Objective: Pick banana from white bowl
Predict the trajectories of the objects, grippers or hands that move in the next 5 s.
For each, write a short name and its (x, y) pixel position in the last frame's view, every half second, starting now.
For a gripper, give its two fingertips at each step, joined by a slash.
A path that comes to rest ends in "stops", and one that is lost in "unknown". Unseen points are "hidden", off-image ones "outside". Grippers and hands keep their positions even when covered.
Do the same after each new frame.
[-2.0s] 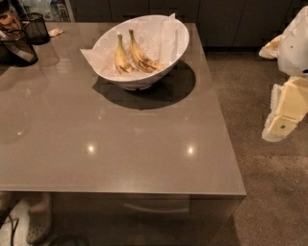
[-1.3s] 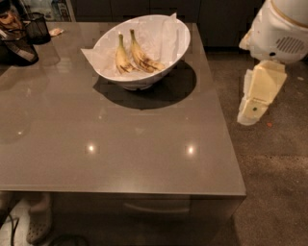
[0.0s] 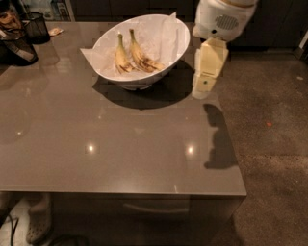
robot gripper: (199, 96)/(194, 33) (177, 85)/(175, 25) (170, 80)/(170, 22) (158, 70)/(160, 16) (146, 61)/(150, 11) (141, 58)/(147, 12) (135, 56)/(145, 14) (135, 55)/(149, 23) (137, 53)/(153, 30) (140, 54)/(154, 38) (144, 60)/(158, 46)

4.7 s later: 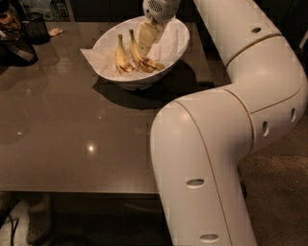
robot gripper: (142, 56)/(156, 41) (145, 62)/(158, 49) (145, 66)/(158, 55) (143, 69)/(156, 59) (142, 70)/(154, 61) (146, 71)/(158, 61) (149, 71)/(162, 60) (150, 71)/(163, 60) (148, 71)/(160, 61) (145, 71)/(157, 63) (143, 70)/(154, 63)

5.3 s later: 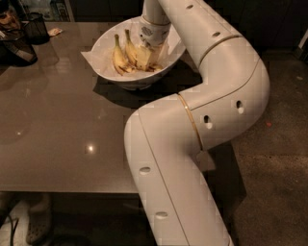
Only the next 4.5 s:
large brown-spotted banana: (140, 58) (139, 57) (141, 55) (140, 55) (140, 54) (144, 47) (146, 47) (147, 44) (148, 42) (148, 41)
robot gripper: (141, 70)/(152, 63) (142, 68)/(151, 62) (144, 65)/(153, 57) (144, 62)/(152, 54) (144, 60)/(152, 51) (149, 51)/(156, 43) (151, 49)/(158, 41) (153, 48)/(160, 40) (154, 47)/(161, 38) (155, 45)/(161, 36)

